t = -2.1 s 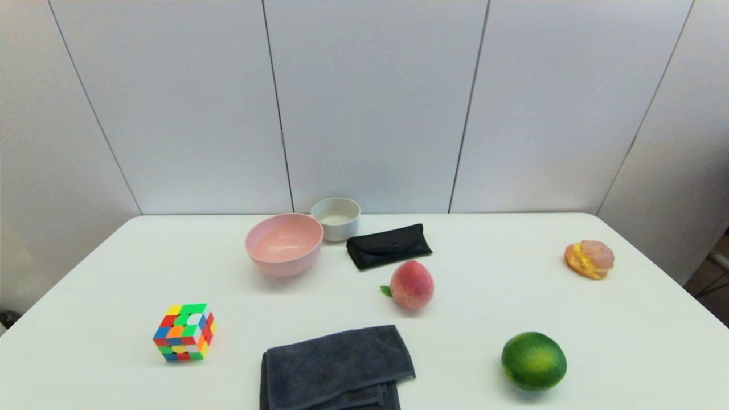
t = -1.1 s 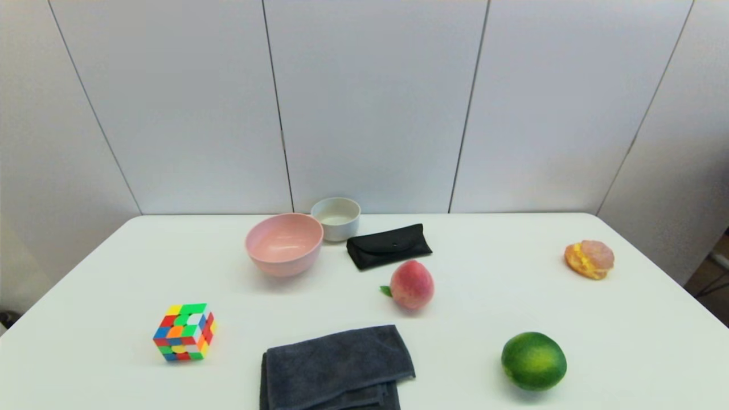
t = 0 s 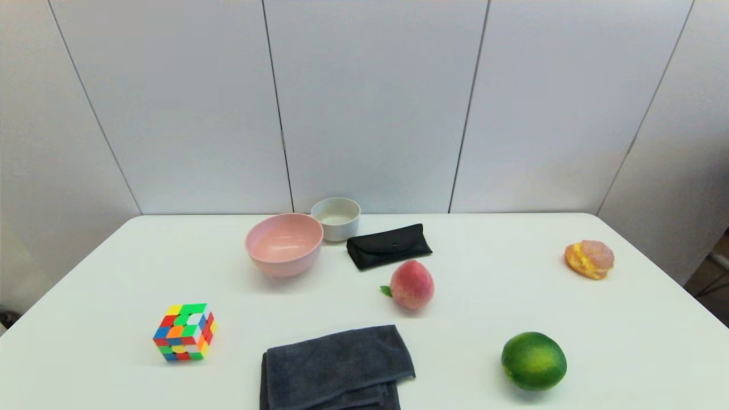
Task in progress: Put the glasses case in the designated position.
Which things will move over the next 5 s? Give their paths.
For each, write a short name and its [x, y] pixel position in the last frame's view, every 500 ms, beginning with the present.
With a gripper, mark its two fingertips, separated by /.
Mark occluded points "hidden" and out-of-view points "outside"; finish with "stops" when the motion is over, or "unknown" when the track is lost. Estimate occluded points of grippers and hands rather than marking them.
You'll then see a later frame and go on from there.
robot's left gripper: outside outside outside/[20, 327] [22, 199]/[101, 251] [86, 149]/[147, 199] [148, 175]/[183, 231] [175, 172]/[196, 230] [213, 167]/[223, 225] [257, 170]/[256, 226] [306, 188]/[308, 239] [335, 184]/[345, 230]

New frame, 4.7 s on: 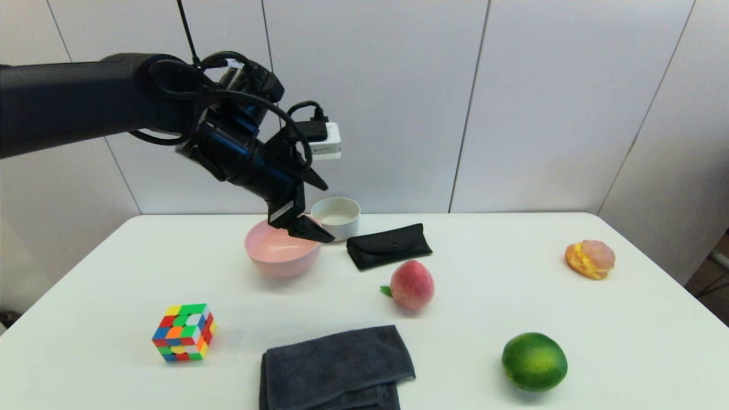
robot's left gripper: [321, 188]/[327, 237] [346, 189]/[357, 235] [366, 200]/[376, 245] [370, 208]/[379, 251] [370, 205]/[382, 247] [367, 202]/[383, 241] [361, 211]/[372, 251] [358, 218]/[366, 259] [357, 219]/[366, 260] [352, 214]/[362, 254] [347, 210]/[362, 246]

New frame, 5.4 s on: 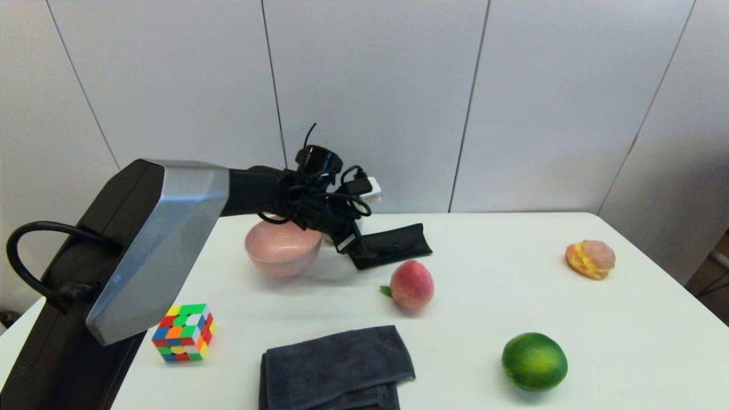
robot's left gripper: [355, 216]/[371, 251] [362, 221]/[378, 256] [354, 208]/[373, 241] [359, 192]/[380, 225] [366, 202]/[389, 234] [372, 213]/[395, 245] [374, 222]/[396, 255] [372, 224]/[394, 257] [370, 224]/[391, 256] [362, 225]/[381, 257] [361, 227]/[379, 257]

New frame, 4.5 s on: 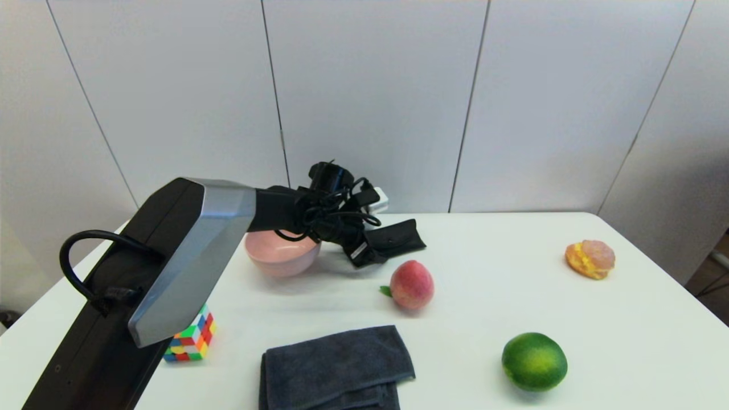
black glasses case: [384, 243] [381, 239] [378, 235] [375, 233] [372, 230] [372, 233] stops
robot's left gripper: [362, 225]/[381, 257] [362, 228]/[378, 256] [364, 233]/[374, 249] [360, 230]/[370, 245] [361, 227]/[370, 242] [360, 227]/[371, 245] [358, 221]/[373, 248] [360, 210]/[377, 240] [366, 203]/[384, 236] [371, 210]/[389, 244] [370, 226]/[387, 260]

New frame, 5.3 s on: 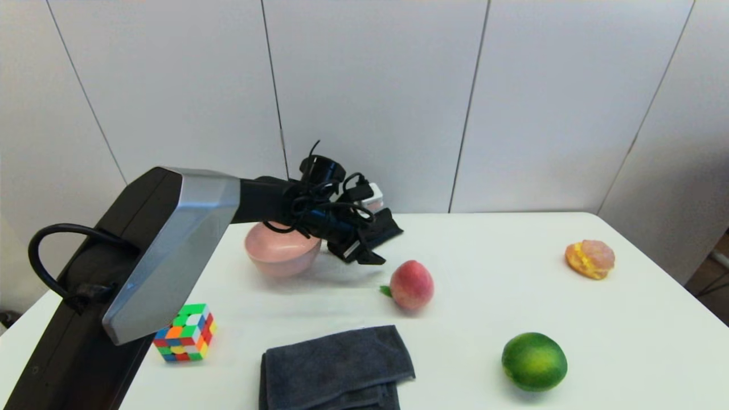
pink bowl: [284, 244] [279, 245] [279, 245] [277, 245] [271, 246] [269, 247] [267, 247] [264, 248] [260, 249] stops
robot's left gripper: [363, 226]/[379, 259] [350, 219]/[368, 250] [350, 210]/[369, 241] [342, 211]/[361, 241] [334, 211]/[353, 240] [336, 212]/[354, 242] [336, 220]/[353, 250] [334, 225]/[351, 254] [333, 225]/[350, 255] [338, 223]/[355, 253] [343, 221]/[360, 251]

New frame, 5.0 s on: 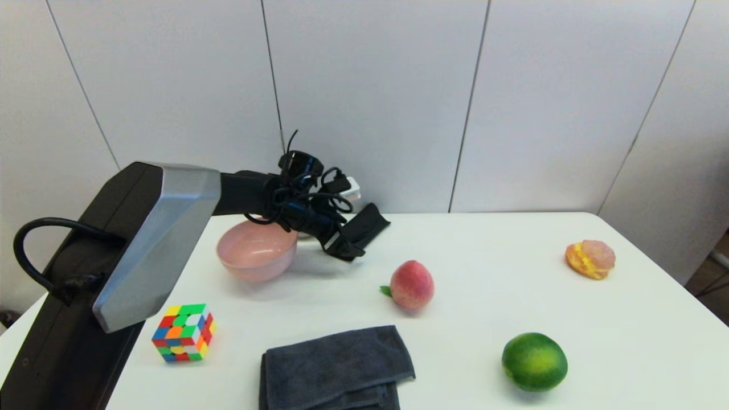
black glasses case: [358, 232] [358, 232] [362, 232] [363, 231] [359, 223] [358, 207] [339, 182] [313, 158] [260, 185] [203, 220] [161, 230]
robot's left gripper: [343, 221]/[360, 251] [344, 224]/[361, 253] [346, 230]/[357, 250] [346, 232]/[354, 245] [344, 227]/[349, 235] [343, 209]/[347, 216] [334, 180]/[338, 187] [294, 163]/[298, 170] [236, 191]/[241, 200] [175, 229]/[181, 239] [133, 237]/[141, 246]

